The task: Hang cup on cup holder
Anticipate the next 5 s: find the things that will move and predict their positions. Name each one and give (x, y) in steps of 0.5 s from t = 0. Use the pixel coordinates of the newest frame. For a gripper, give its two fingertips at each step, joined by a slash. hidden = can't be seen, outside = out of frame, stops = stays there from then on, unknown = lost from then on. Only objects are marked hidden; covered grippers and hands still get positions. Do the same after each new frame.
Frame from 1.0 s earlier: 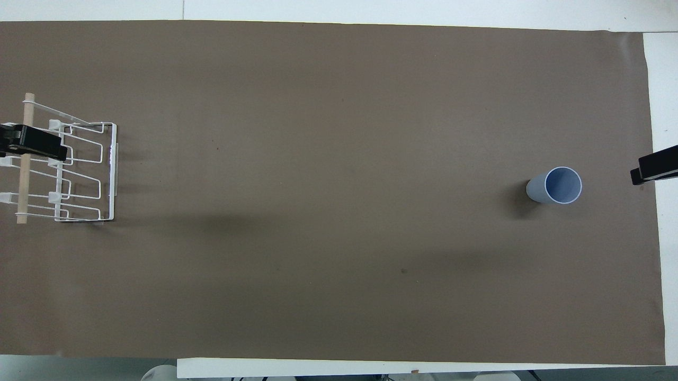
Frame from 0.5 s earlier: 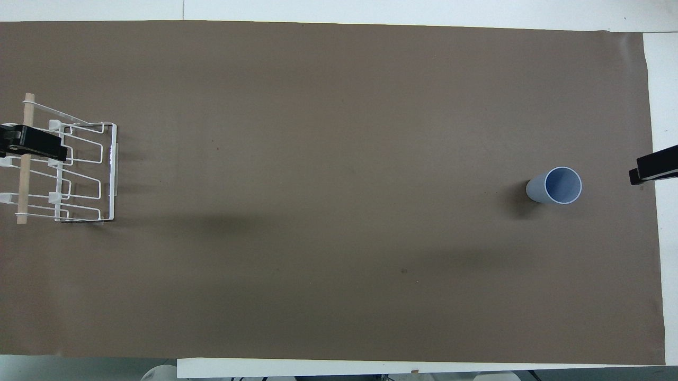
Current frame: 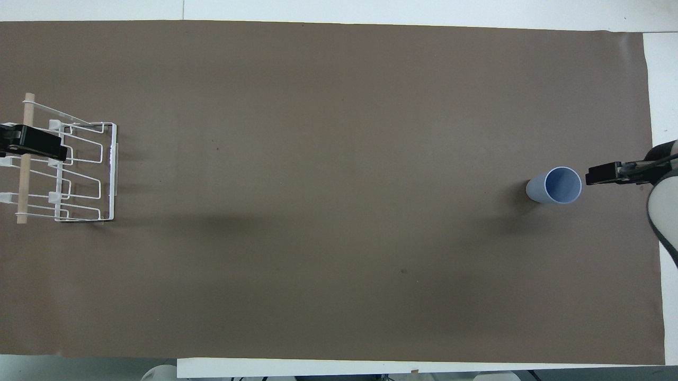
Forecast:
light blue cup: (554, 186) (554, 186) (554, 186) (525, 182) (435, 181) (326, 180) (280, 181) (282, 179) (284, 177) (292, 173) (294, 173)
robot's left gripper: (58, 153)/(2, 150) (58, 153)/(2, 150) (59, 153)/(2, 150) (57, 154)/(1, 152) (75, 144)/(22, 158) (175, 143)/(134, 185) (207, 157)/(196, 216) (232, 142)/(227, 202) (278, 142)/(272, 198) (298, 152)/(293, 196) (304, 155)/(299, 199)
robot's right gripper: (634, 177)/(588, 178) (601, 173)/(561, 176) (578, 183)/(563, 184) (554, 182)/(552, 182) (455, 181)/(454, 181) (343, 187)/(342, 186) (301, 190)/(300, 189) (304, 188)/(303, 187) (305, 187)/(304, 186) (311, 183)/(310, 182) (309, 185)/(302, 177)

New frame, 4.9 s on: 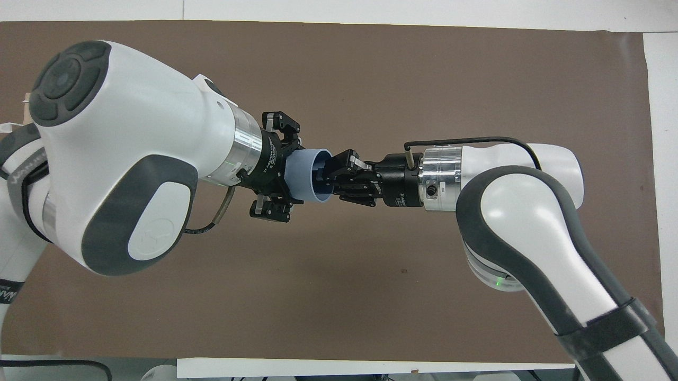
light blue cup: (295, 174) (274, 168) (209, 154) (142, 142) hidden (22, 98) (28, 102) (46, 107) (65, 118) hidden (75, 129)
robot's left gripper: (302, 153)/(297, 197) (283, 149)/(278, 192) (215, 136)/(204, 176) (122, 118)/(102, 154) (40, 86)/(20, 123) (20, 84)/(7, 121) (21, 86)/(9, 122) (37, 93)/(27, 127) (58, 83)/(39, 122) (46, 67)/(23, 109) (23, 80)/outside
robot's right gripper: (311, 184)/(306, 178) (362, 173)/(346, 145) (509, 158)/(486, 141) (621, 160)/(568, 159) outside/(630, 178) outside/(620, 173) outside/(626, 163) outside/(636, 167) outside/(647, 172) stops

